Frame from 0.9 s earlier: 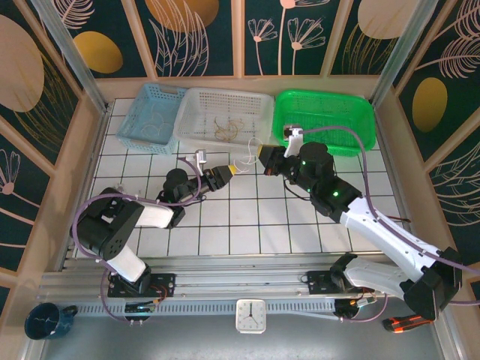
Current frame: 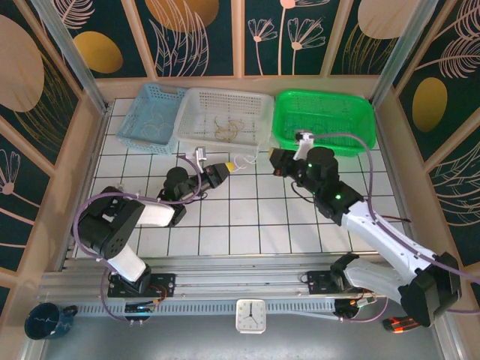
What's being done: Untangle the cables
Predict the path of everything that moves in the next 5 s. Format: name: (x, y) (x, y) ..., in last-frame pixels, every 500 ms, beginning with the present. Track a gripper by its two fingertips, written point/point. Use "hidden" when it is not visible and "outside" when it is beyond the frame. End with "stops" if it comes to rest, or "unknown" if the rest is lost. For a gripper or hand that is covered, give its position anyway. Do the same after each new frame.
white cable: (252, 156) (236, 138) (228, 122) (220, 107) (212, 92) (180, 101) (161, 110) (154, 117) (151, 122) stops
robot's left gripper: (232, 165)/(232, 165) (211, 128)/(211, 128) (211, 75)/(211, 75) (213, 71)/(213, 71) (188, 66)/(188, 66) (151, 55)/(151, 55) (128, 46)/(128, 46) (114, 46)/(114, 46) (129, 84)/(129, 84) (134, 94)/(141, 91) (134, 91)/(158, 81)
robot's right gripper: (271, 150)/(271, 150) (307, 176)/(307, 176) (291, 193)/(291, 193) (277, 193)/(277, 193) (262, 175)/(273, 177) (279, 176)/(292, 179) (288, 178)/(300, 182) (289, 180)/(301, 184) (290, 180)/(303, 184) stops

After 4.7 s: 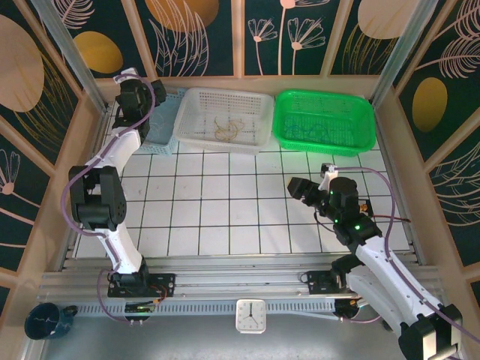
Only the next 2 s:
robot's left gripper: (129, 94)/(153, 84) (134, 92)/(157, 82) (127, 141)/(153, 134) (115, 169)/(142, 159) (127, 171)/(154, 166)
robot's right gripper: (290, 180)/(303, 184) (292, 166)/(313, 171) (313, 145)/(339, 153) (325, 155)/(353, 163) (330, 167)/(356, 176)

